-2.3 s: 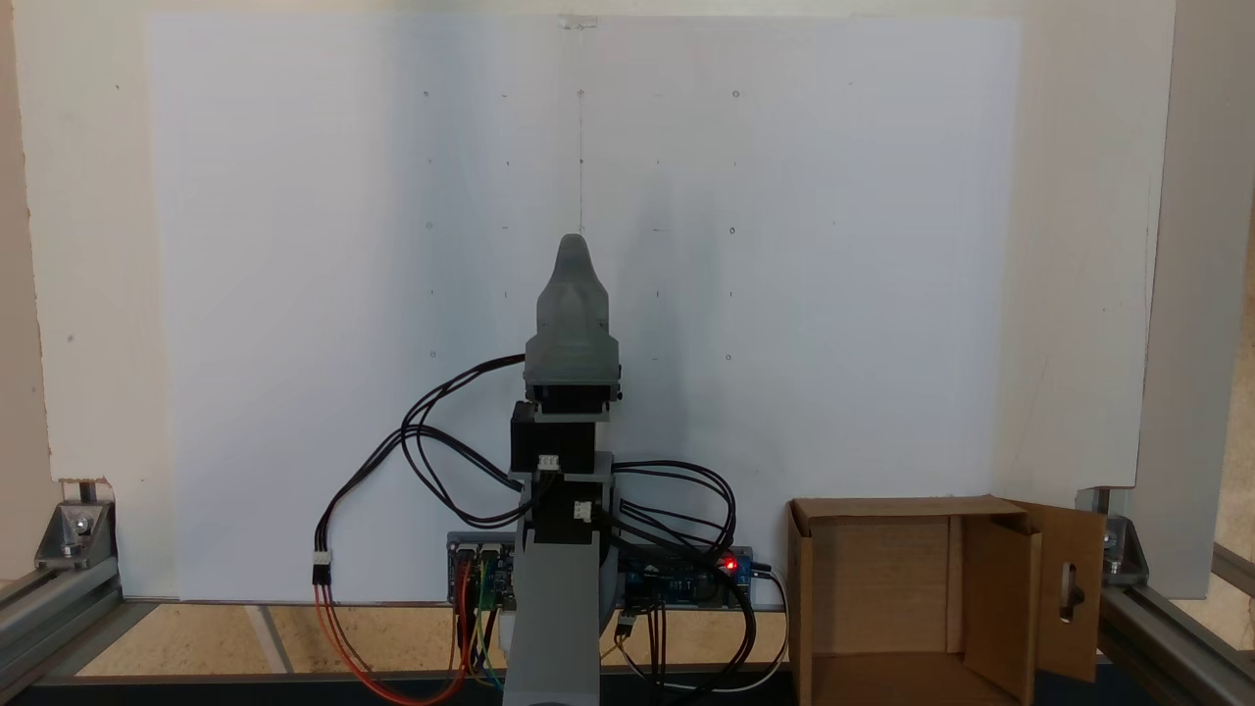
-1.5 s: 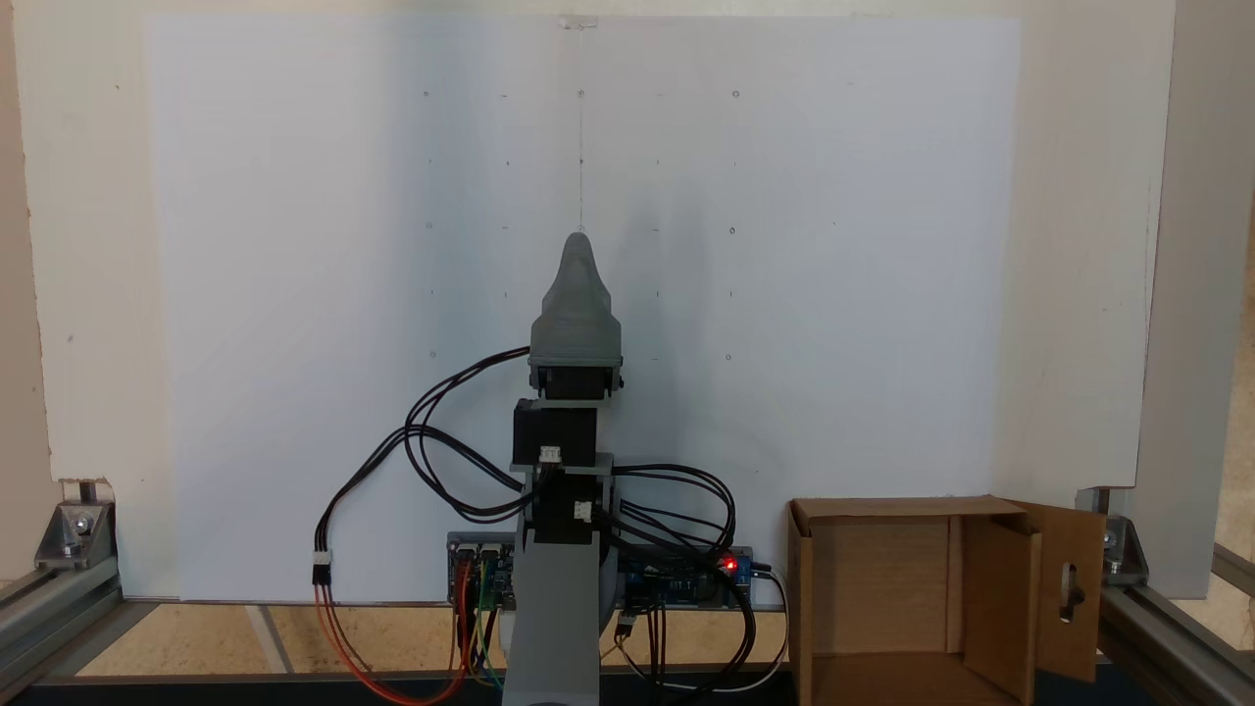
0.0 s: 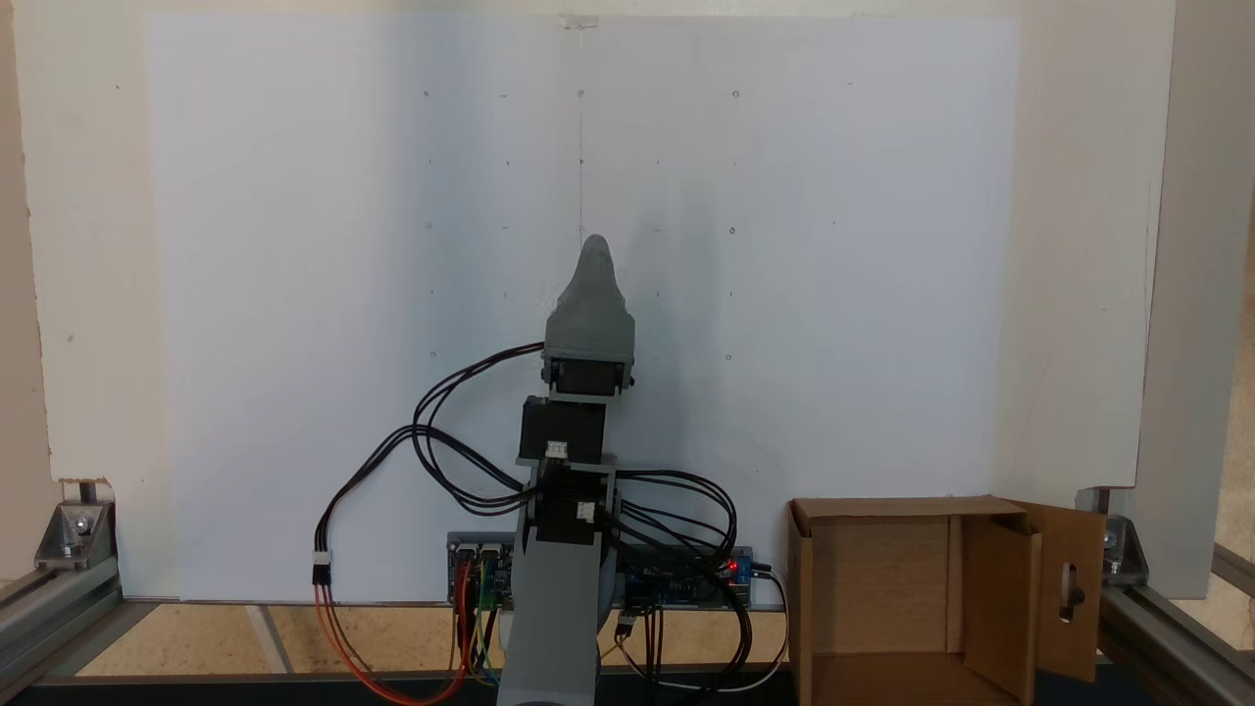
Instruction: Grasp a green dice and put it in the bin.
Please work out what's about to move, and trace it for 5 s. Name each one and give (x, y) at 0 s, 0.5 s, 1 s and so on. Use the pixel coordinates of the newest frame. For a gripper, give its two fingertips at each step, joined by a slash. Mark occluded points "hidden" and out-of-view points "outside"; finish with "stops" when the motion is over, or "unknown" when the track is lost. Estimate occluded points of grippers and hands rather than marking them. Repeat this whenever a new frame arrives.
gripper: (589, 272)/(588, 254) (601, 194)/(595, 231) (578, 236)/(574, 303) (574, 297)/(568, 376) (572, 314)/(567, 393) (573, 322)/(569, 398) (572, 320)/(569, 395) (570, 313)/(566, 388) (573, 309)/(568, 382) stops

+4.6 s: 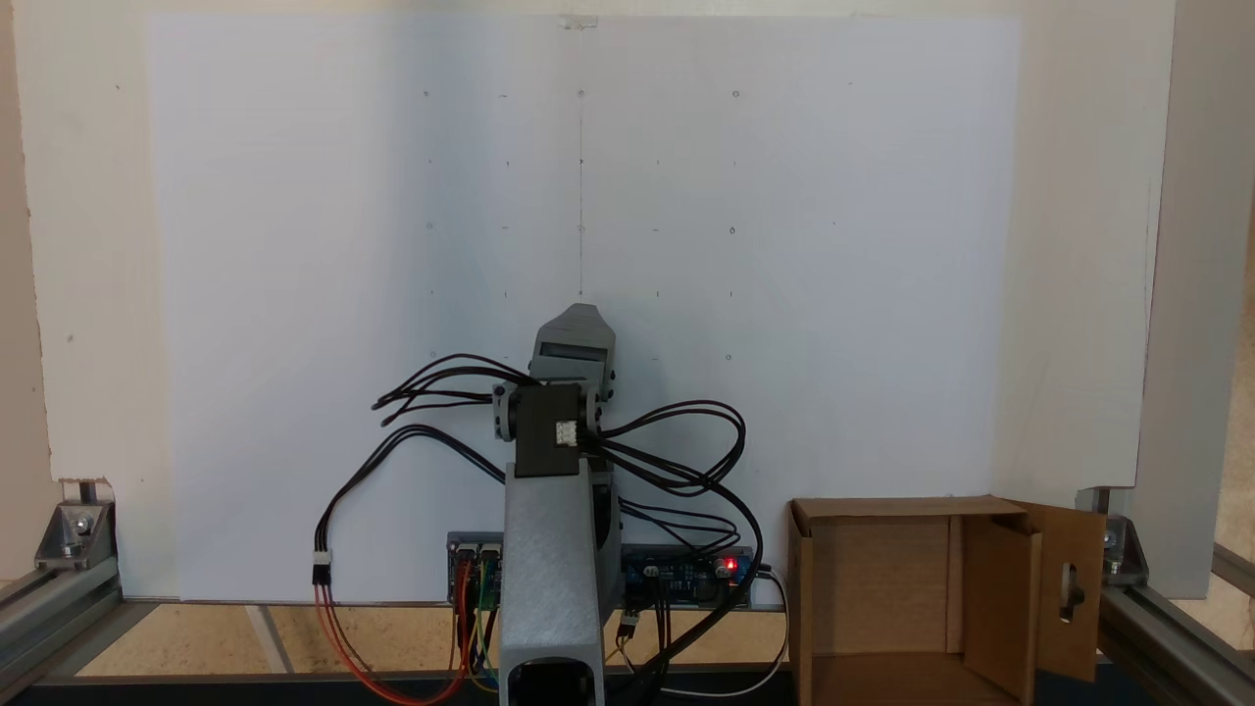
green dice: hidden hidden hidden hidden (869, 445) hidden hidden hidden hidden (882, 626) (882, 626)
gripper: (578, 302)/(571, 374) (580, 311)/(573, 376) (572, 331)/(569, 366) (584, 288)/(576, 328) (774, 325)/(743, 356) (990, 562)/(941, 563) (985, 590)/(916, 594) (1131, 523)/(1017, 511) (711, 167)/(674, 233) (558, 162)/(558, 208) (550, 174)/(552, 182)

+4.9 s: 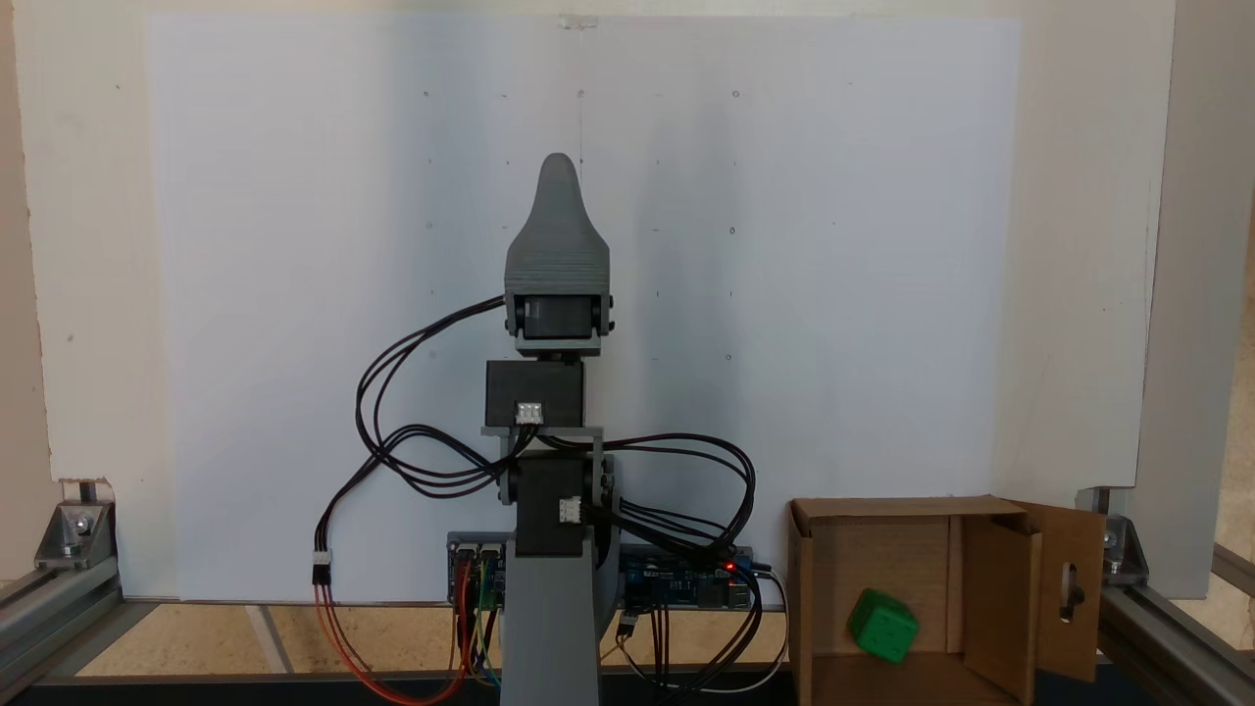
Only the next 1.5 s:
gripper: (548, 167)/(550, 180) (558, 225)/(559, 220) (549, 323)/(555, 274) (553, 327)/(558, 281)

